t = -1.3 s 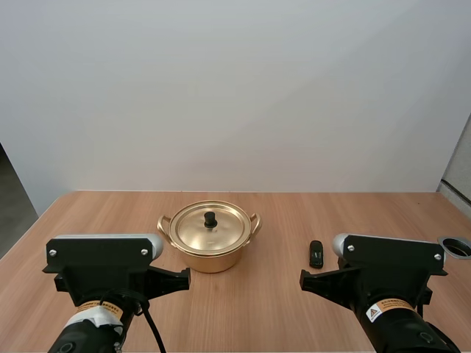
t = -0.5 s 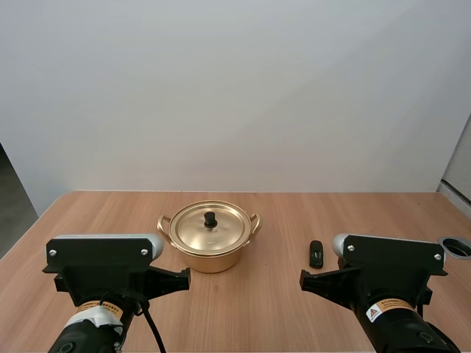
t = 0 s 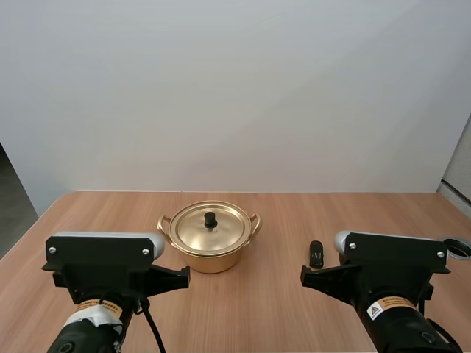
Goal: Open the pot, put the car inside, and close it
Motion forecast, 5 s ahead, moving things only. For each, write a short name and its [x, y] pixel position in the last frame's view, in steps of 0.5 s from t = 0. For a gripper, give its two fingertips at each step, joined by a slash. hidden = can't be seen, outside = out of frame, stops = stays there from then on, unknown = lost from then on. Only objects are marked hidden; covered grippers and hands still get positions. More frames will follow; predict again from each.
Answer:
gold pot lid with black knob: [210, 227] [210, 227] [210, 227] [210, 227] [210, 227] [210, 227] [211, 227] [210, 200] [207, 143] [204, 121] [201, 110]
robot's left gripper: [144, 242]/[144, 242] [136, 217]/[136, 217] [155, 194]/[155, 194] [207, 184]/[207, 184] [208, 192]/[228, 209] [207, 207]/[228, 222] [208, 217]/[221, 225] [208, 192]/[218, 199] [203, 125]/[215, 133] [197, 103]/[210, 111] [193, 94]/[207, 102]
robot's right gripper: [346, 255]/[346, 255] [358, 216]/[358, 216] [353, 210]/[353, 210] [340, 191]/[346, 190] [323, 203]/[360, 192] [323, 204]/[360, 194] [323, 205]/[359, 195] [318, 213]/[353, 206] [304, 237]/[336, 234] [297, 248]/[327, 248] [304, 255]/[322, 254]

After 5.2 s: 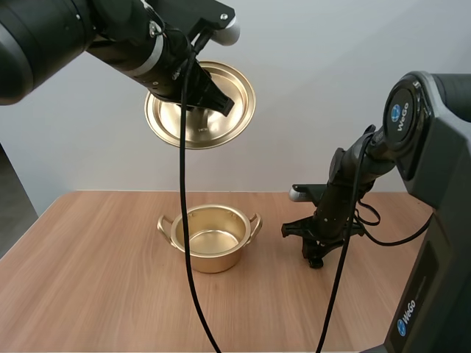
gold pot lid with black knob: [200, 105] [192, 67] [184, 30] [177, 20] [170, 17] [187, 93] [203, 168] [210, 213] [210, 225] stops
black toy car: [315, 254] [283, 226] [251, 197] [229, 216] [209, 248] [208, 248] [207, 248] [207, 249] [207, 249] hidden hidden
robot's left gripper: [192, 91]/[206, 100] [179, 48]/[195, 57] [172, 13]/[190, 23] outside outside/[178, 9] [188, 52]/[204, 58] [199, 146]/[212, 151] [207, 202]/[218, 207] [208, 214]/[218, 218] [199, 206]/[220, 216] [198, 133]/[199, 133]
robot's right gripper: [306, 255]/[321, 255] [307, 217]/[322, 216] [247, 185]/[261, 182] [210, 238]/[222, 231] [208, 241]/[227, 231] [269, 184]/[271, 183] [329, 142]/[329, 142] [329, 135]/[329, 135] [329, 135]/[329, 135] [329, 135]/[329, 135] [305, 126]/[305, 126]

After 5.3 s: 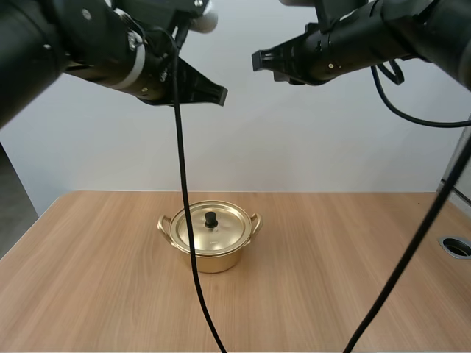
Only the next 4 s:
robot's left gripper: [187, 91]/[187, 91] [148, 47]/[148, 47] [111, 143]/[111, 143] [130, 193]/[130, 193] [144, 240]/[144, 240] [139, 246]/[139, 246] stops
robot's right gripper: [280, 74]/[280, 74] [297, 53]/[297, 53] [336, 100]/[336, 100] [346, 189]/[346, 189] [329, 246]/[329, 246] [313, 264]/[313, 264] [313, 264]/[313, 264] [318, 263]/[318, 263] [338, 261]/[338, 261]

